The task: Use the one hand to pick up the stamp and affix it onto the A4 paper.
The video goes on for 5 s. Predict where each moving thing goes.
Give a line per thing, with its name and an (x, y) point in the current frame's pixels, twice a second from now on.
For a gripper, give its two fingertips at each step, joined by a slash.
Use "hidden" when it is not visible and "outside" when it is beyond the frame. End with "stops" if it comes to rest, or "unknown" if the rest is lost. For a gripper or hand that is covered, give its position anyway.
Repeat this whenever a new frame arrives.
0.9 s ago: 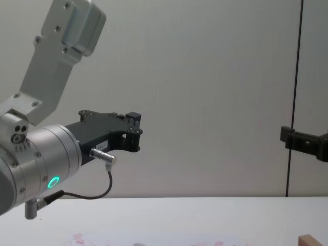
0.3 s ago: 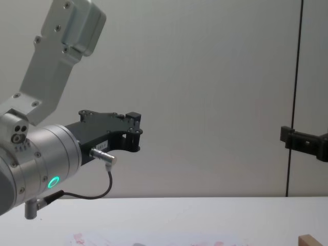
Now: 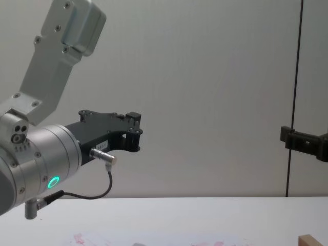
wooden block stamp: (312, 244) (312, 244) (312, 244) (312, 244) (312, 244) (312, 244) (312, 244) (309, 242) (296, 228) (269, 218) (226, 225)
robot's right gripper: (282, 134)/(327, 126) (294, 138)/outside outside (320, 205)/outside (301, 225)/outside (294, 242)/outside outside outside (301, 243)/(311, 241) (267, 210)/(276, 207) (219, 224)/(227, 220)

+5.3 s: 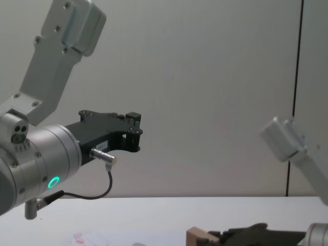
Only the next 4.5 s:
wooden block stamp: (202, 241) (193, 245) hidden (200, 237) (221, 204) (265, 204) (291, 218) (303, 232) (303, 240) (302, 245)
robot's right gripper: (198, 245)/(206, 240) outside outside (191, 240)/(199, 237) (216, 202)/(224, 199) (265, 200)/(273, 197) (288, 216)/(296, 213) (302, 233)/(311, 230) (300, 239)/(317, 231) (293, 244)/(326, 229)

